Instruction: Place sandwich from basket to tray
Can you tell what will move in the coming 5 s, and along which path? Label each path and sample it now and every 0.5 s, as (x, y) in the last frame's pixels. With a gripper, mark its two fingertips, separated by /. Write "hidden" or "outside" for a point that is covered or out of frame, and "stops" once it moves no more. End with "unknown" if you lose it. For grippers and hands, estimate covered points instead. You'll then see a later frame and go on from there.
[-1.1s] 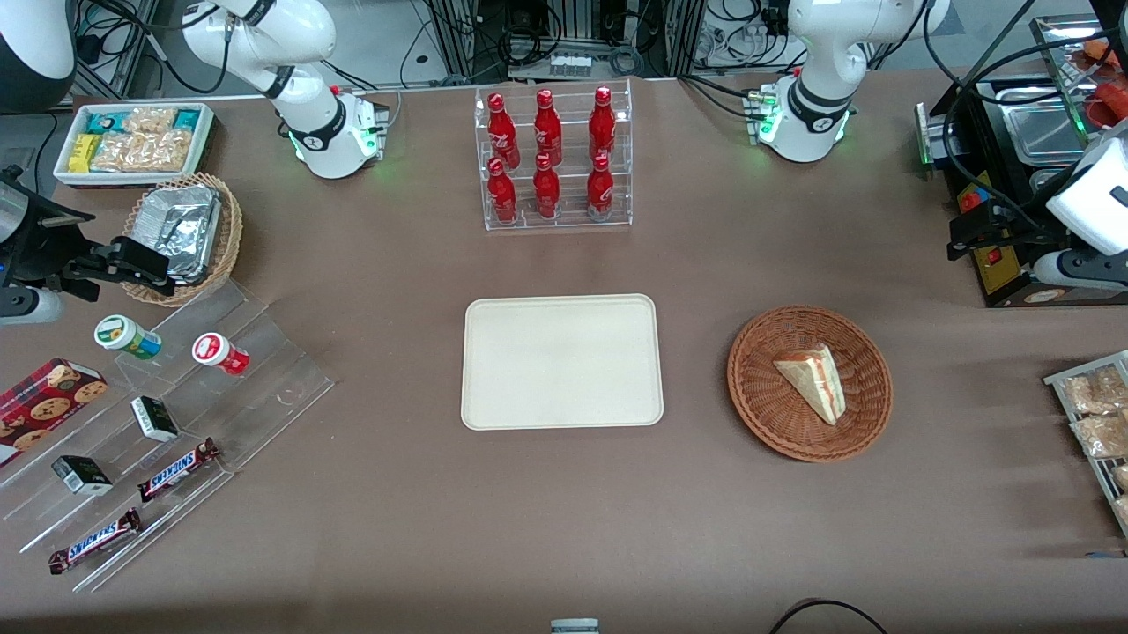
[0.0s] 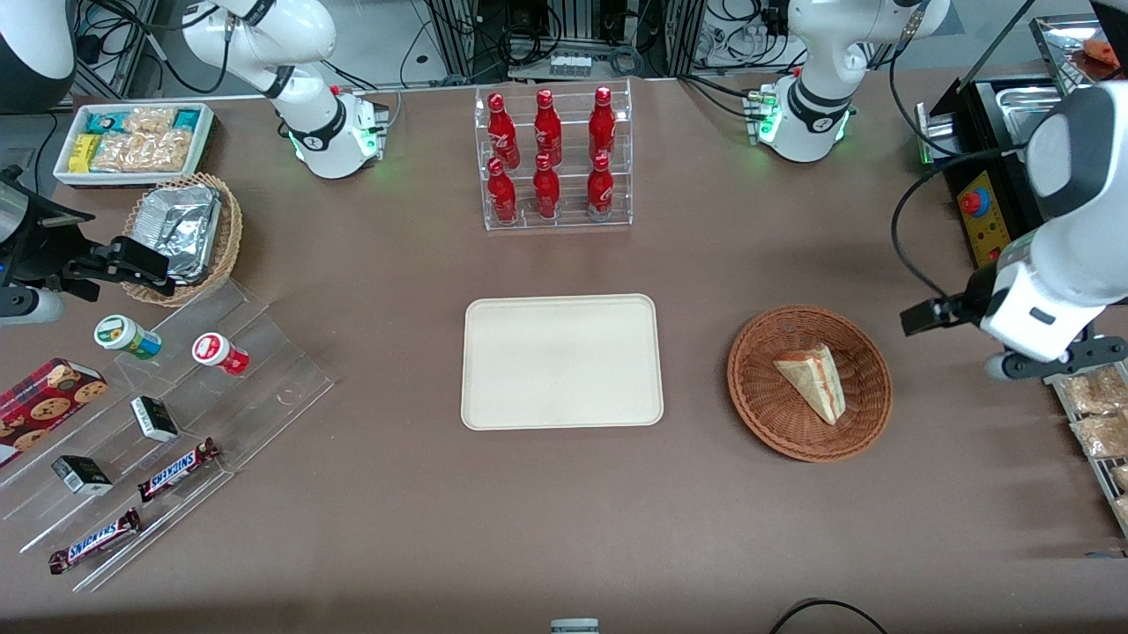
triangular sandwich: (814, 380) (814, 380) (814, 380) (814, 380) (814, 380) (816, 383) (815, 376) (760, 373) (675, 371) (614, 363) (594, 356)
gripper: (908, 328)/(972, 315) (867, 371)/(912, 340) (840, 390)/(877, 358) (816, 387)/(850, 356) (804, 382)/(837, 353) (808, 374)/(824, 360) (825, 357)/(832, 351) (760, 345)/(768, 342) (663, 334)/(671, 333) (613, 331)/(621, 331) (595, 332)/(602, 332)

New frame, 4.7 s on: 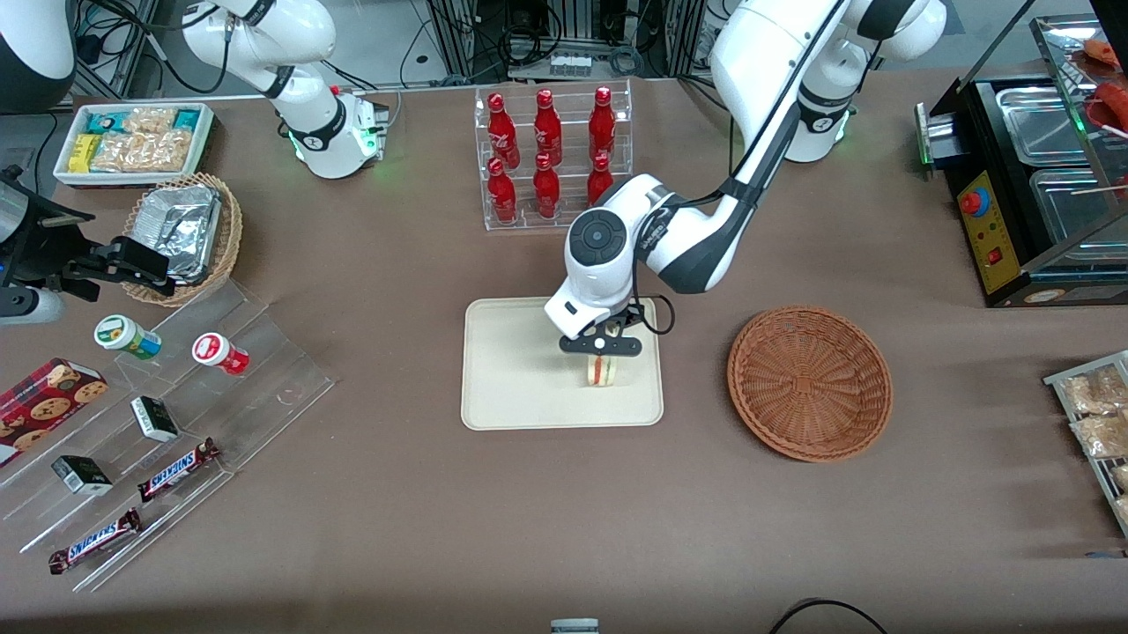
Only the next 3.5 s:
gripper: (603, 329)/(610, 329) (590, 332)/(597, 332) (587, 335)/(595, 334) (573, 335)/(615, 332) (684, 333)/(743, 323) (818, 291)/(886, 287) (914, 261)/(986, 261) (925, 247)/(997, 247)

